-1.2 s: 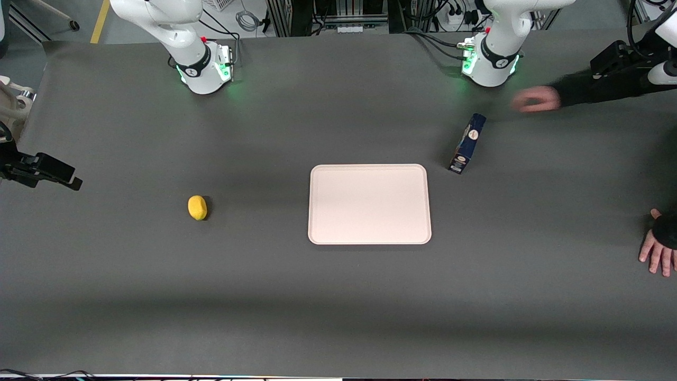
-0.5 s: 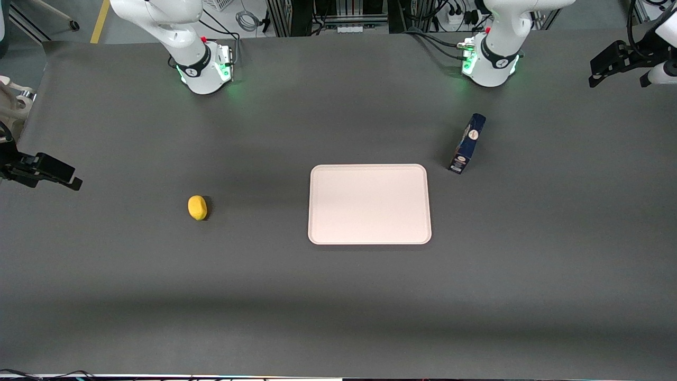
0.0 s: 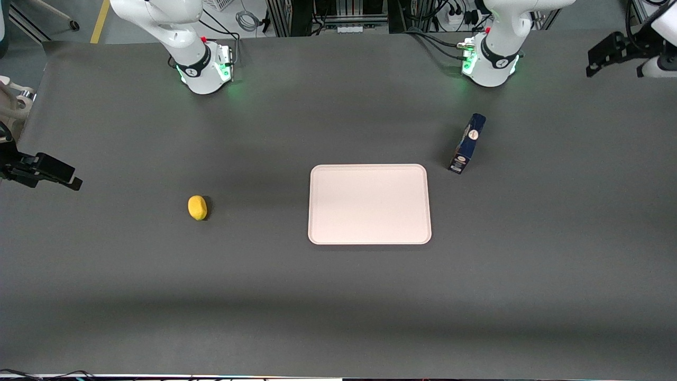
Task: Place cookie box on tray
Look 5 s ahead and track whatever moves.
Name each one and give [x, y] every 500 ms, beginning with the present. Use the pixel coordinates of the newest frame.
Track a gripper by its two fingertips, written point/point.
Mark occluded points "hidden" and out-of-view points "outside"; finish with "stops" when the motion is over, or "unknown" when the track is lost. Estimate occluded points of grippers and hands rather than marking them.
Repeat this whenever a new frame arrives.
dark blue cookie box: [468, 143] [468, 143] [468, 143] [468, 143] [468, 143] [468, 145] [469, 148] [453, 163] [429, 188] [421, 204] [421, 205]
right gripper: [588, 74]/[589, 56] outside outside [469, 114]/[484, 119] [459, 135]/[475, 140] [460, 140]/[474, 144] [462, 141]/[478, 146] [446, 157]/[462, 161] [421, 184]/[438, 185] [411, 199]/[431, 199] [435, 180]/[455, 176]

